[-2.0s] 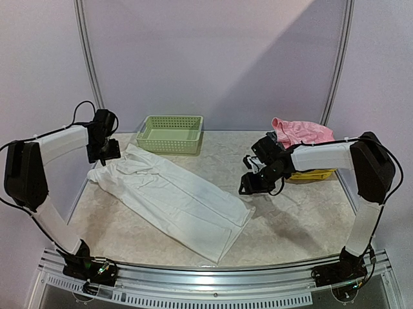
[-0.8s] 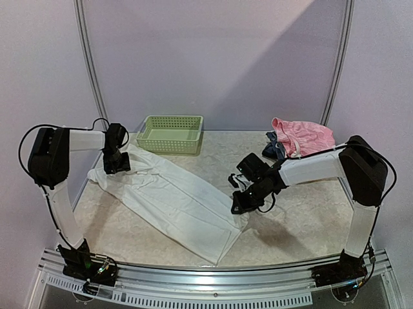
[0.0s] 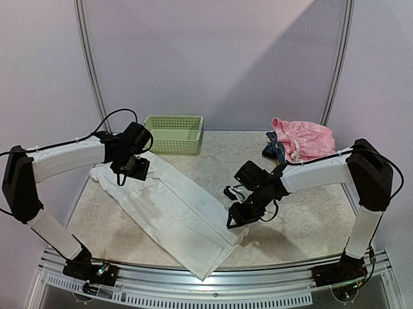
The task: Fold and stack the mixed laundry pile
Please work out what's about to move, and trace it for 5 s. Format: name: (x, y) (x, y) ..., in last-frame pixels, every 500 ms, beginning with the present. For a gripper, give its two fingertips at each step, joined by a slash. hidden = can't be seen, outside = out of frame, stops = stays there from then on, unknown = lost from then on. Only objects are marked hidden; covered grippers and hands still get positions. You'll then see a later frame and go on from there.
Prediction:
white garment: (172, 206) (172, 206) (172, 206) (172, 206) (172, 206) (172, 206) (173, 206) (176, 204) (171, 201) (160, 194) (157, 192)
robot's left gripper: (127, 170)/(144, 174) (158, 186)/(173, 200) (187, 225)/(194, 243) (194, 254)/(196, 271) (198, 265)/(198, 281) (200, 275)/(200, 277) (204, 272)/(204, 272) (209, 270)/(209, 270) (208, 258)/(208, 258) (183, 230)/(183, 230) (154, 206)/(154, 206)
robot's right gripper: (229, 226)/(238, 224) (238, 226)/(248, 224) (243, 227)/(248, 225) (245, 227)/(247, 226) (245, 227)/(247, 226) (245, 226)/(247, 226) (247, 225)/(249, 225) (256, 215)/(257, 215) (249, 200)/(250, 200) (231, 179)/(231, 179) (205, 162)/(206, 162)

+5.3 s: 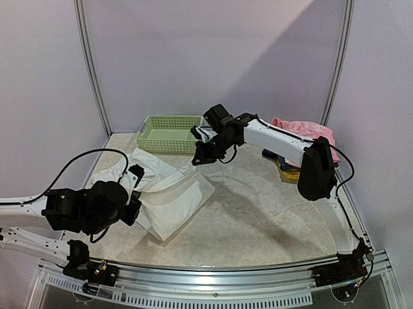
robot's left gripper: (139, 195)/(139, 195) (129, 193)/(129, 193) (126, 200)/(126, 200) (126, 201)/(126, 201) (111, 198)/(128, 198) (119, 188)/(136, 189) (118, 189)/(133, 188) (119, 182)/(134, 181) (126, 171)/(141, 170) (130, 159)/(145, 157) (136, 151)/(151, 149)
robot's right gripper: (195, 163)/(195, 163) (184, 160)/(184, 160) (180, 161)/(180, 161) (179, 162)/(180, 162) (175, 160)/(183, 161) (232, 148)/(243, 150) (228, 170)/(240, 172) (226, 178)/(238, 179) (223, 183)/(235, 185) (219, 186)/(230, 188) (213, 185)/(222, 187)

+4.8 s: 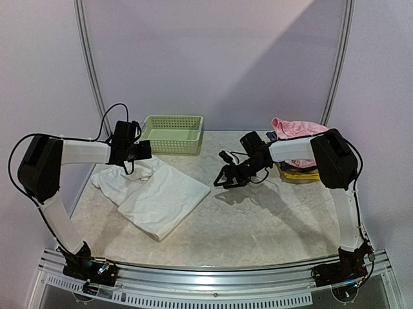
white garment: (152, 191) (152, 191) (150, 191) (150, 192) (151, 193) (153, 194) (153, 195) (155, 197) (158, 202) (160, 207) (161, 208)
green plastic basket: (170, 135) (170, 135) (170, 135) (172, 133) (186, 134) (202, 137) (205, 139) stops
robot's left gripper: (135, 151)/(150, 149) (131, 145)/(145, 142) (129, 139)/(141, 136) (141, 133)/(142, 133) (154, 134)/(156, 133) (176, 135)/(179, 134) (163, 140)/(177, 138) (127, 150)/(143, 147) (117, 175)/(130, 171) (130, 167)/(141, 163) (120, 164)/(138, 161)
robot's right gripper: (215, 185)/(224, 187) (204, 187)/(210, 190) (202, 192)/(205, 193) (204, 196)/(205, 197) (206, 200)/(207, 200) (208, 202)/(209, 202) (208, 202)/(209, 202) (211, 203)/(211, 204) (212, 214)/(212, 214) (209, 232)/(210, 232) (208, 234)/(208, 234)

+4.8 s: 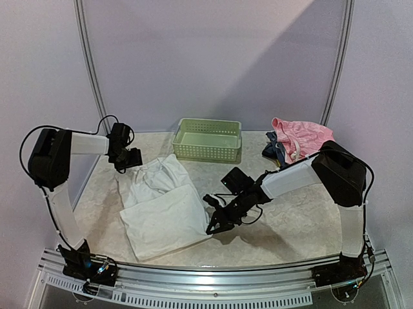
robot's left gripper: (127, 165)/(141, 162) (116, 172)/(137, 171) (120, 204)/(138, 206) (132, 225)/(148, 231) (140, 242)/(153, 248) (145, 246)/(157, 253) (136, 251)/(147, 258) (137, 256)/(147, 262) (143, 258)/(144, 259) (151, 257)/(151, 257) (156, 239)/(157, 239)
robot's right gripper: (208, 234)/(209, 234) (208, 234)/(208, 234) (207, 234)/(208, 234) (207, 234)/(208, 234) (208, 234)/(208, 234) (208, 234)/(208, 234) (208, 234)/(208, 234) (208, 234)/(208, 234) (208, 234)/(208, 234) (216, 233)/(216, 233) (218, 212)/(219, 211)

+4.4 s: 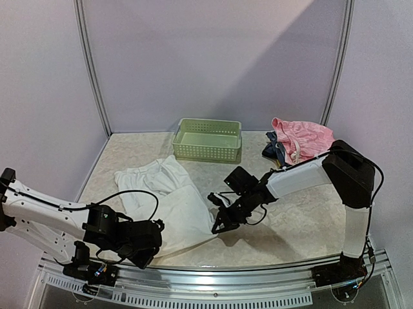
white garment: (164, 209) (162, 201) (161, 193) (161, 188) (160, 183) (159, 181) (156, 181) stops
robot's left gripper: (149, 258)/(149, 258) (157, 242)/(158, 242) (145, 217)/(145, 217) (131, 195)/(131, 195) (120, 179)/(120, 179) (121, 173)/(121, 173) (120, 175)/(120, 175) (111, 170)/(119, 169) (109, 158)/(127, 157) (160, 158)/(175, 170) (182, 173)/(192, 187)
robot's right gripper: (213, 233)/(214, 233) (219, 216)/(220, 216) (212, 179)/(213, 179) (196, 158)/(197, 158) (183, 146)/(184, 146) (178, 143)/(178, 143) (176, 141)/(182, 141) (185, 143)/(192, 143) (199, 137)/(209, 136) (228, 148)/(241, 149) (237, 155)/(255, 155)

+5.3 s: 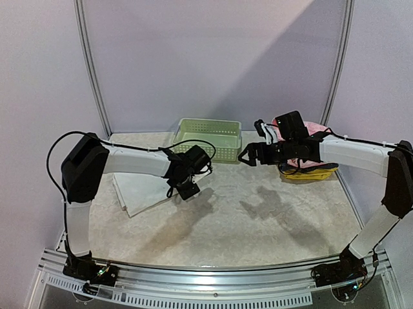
white garment: (154, 182) (154, 182) (155, 185) (171, 199) (185, 210) (187, 211) (187, 211) (187, 211) (184, 210) stops
robot's left gripper: (182, 179)/(190, 193) (184, 185)/(186, 187) (186, 191)/(186, 191) (202, 213)/(202, 213) (217, 232)/(219, 241) (215, 226)/(219, 245) (222, 227)/(225, 244) (226, 231)/(226, 231) (219, 227)/(219, 228) (219, 224)/(219, 224) (218, 222)/(218, 223)
robot's right gripper: (239, 158)/(257, 158) (241, 159)/(260, 159) (243, 161)/(262, 160) (246, 166)/(266, 166) (257, 170)/(278, 170) (265, 181)/(286, 182) (269, 187)/(290, 189) (268, 189)/(288, 190) (258, 189)/(277, 193) (245, 192)/(262, 201) (236, 191)/(250, 204)

